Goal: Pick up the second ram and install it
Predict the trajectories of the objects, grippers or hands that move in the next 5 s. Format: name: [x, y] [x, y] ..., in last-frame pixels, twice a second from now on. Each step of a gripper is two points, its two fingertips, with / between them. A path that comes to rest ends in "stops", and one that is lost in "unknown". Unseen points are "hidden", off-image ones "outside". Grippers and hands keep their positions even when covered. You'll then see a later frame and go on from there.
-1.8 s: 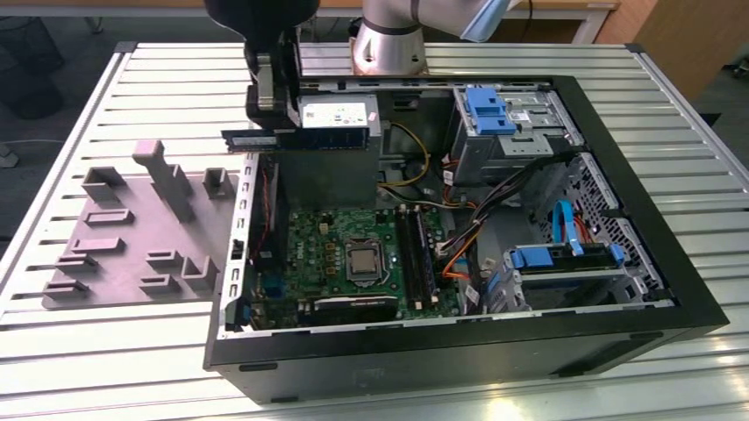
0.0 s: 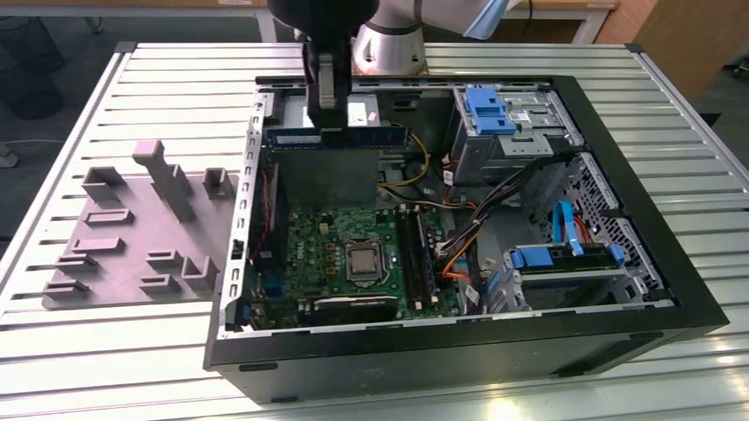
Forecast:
blue RAM stick: [337, 138] [352, 137] [367, 137] [380, 137] [397, 136] [414, 136] [422, 136] stops
gripper: [336, 142]/[336, 145] [349, 141]/[349, 144] [362, 141]/[363, 144] [377, 140]/[377, 143] [394, 139]/[394, 142] [414, 139]/[414, 142] [420, 138]/[421, 141] stops

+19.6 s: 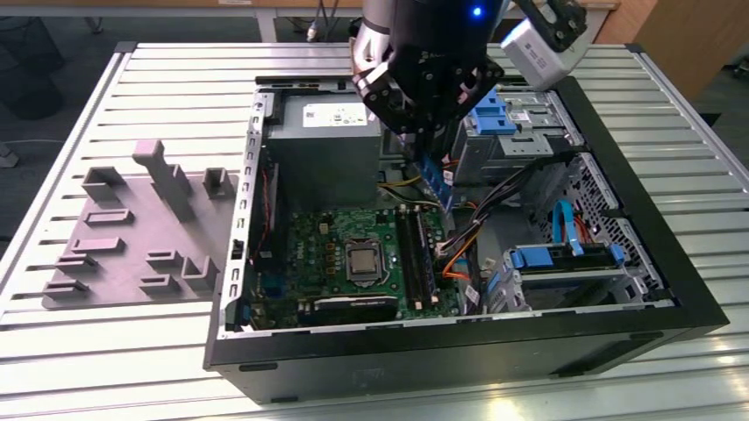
blue RAM stick: [425, 164] [424, 165] [424, 167] [423, 170] [422, 173] [421, 176] [420, 178] [420, 179] [420, 182] [419, 189] [420, 192]
gripper: [418, 157]/[414, 158] [417, 158]/[413, 159] [419, 159]/[415, 160] [418, 164]/[414, 165] [418, 168]/[414, 168] [418, 168]/[414, 169] [418, 168]/[414, 169] [418, 169]/[414, 170] [417, 173]/[413, 173] [417, 178]/[413, 178] [418, 181]/[415, 181]

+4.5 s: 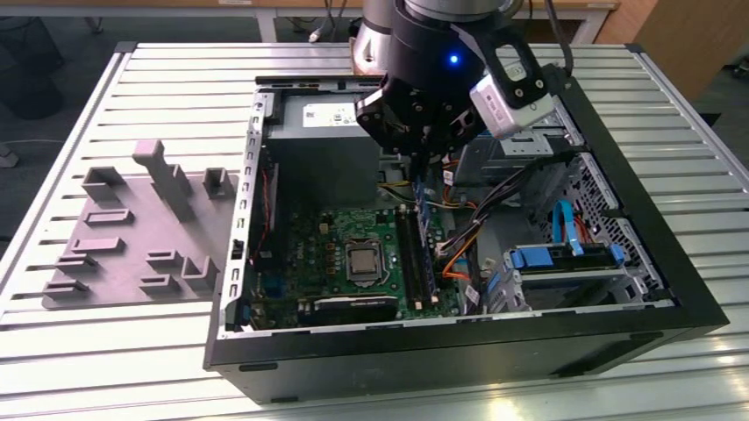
blue RAM stick: [419, 189] [420, 192] [420, 197] [419, 203] [418, 209] [417, 214] [416, 219] [415, 223] stops
gripper: [417, 178]/[413, 178] [418, 181]/[415, 181] [418, 183]/[414, 183] [417, 189]/[413, 189] [415, 194]/[411, 194] [414, 199]/[410, 199] [413, 204]/[409, 204] stops

